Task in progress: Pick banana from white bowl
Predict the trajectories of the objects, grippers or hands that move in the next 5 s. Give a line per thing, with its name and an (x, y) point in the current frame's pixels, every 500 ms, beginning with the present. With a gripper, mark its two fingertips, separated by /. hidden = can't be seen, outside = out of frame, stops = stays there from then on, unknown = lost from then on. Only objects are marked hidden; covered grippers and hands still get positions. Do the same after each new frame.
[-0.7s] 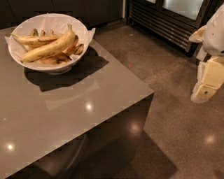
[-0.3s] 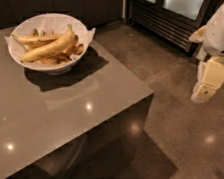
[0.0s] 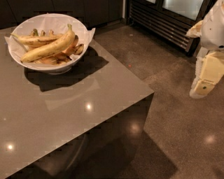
robot gripper: (194, 96)/(187, 35) (186, 86)/(177, 28) (178, 77)/(167, 21) (169, 67)/(156, 14) (160, 58)/(146, 8) (152, 53)/(138, 4) (140, 46)/(123, 0) (129, 40)/(111, 0) (118, 38)/(100, 0) (109, 37)/(90, 0) (103, 37)/(83, 0)

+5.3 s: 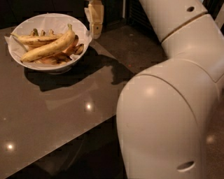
robot gripper: (95, 37)/(73, 0) (88, 38)/(65, 0) (79, 42)/(54, 1) (75, 49)/(52, 10) (71, 53)/(51, 19) (69, 55)/(53, 29) (68, 56)/(55, 36) (69, 56)/(57, 39) (67, 54)/(59, 41) (67, 53)/(60, 40) (68, 53)/(61, 38)

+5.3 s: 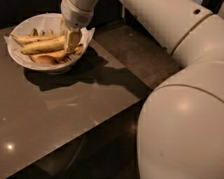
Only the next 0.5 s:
large yellow banana: (52, 45) (43, 51)
robot gripper: (68, 52)/(62, 37) (63, 59)/(56, 42)

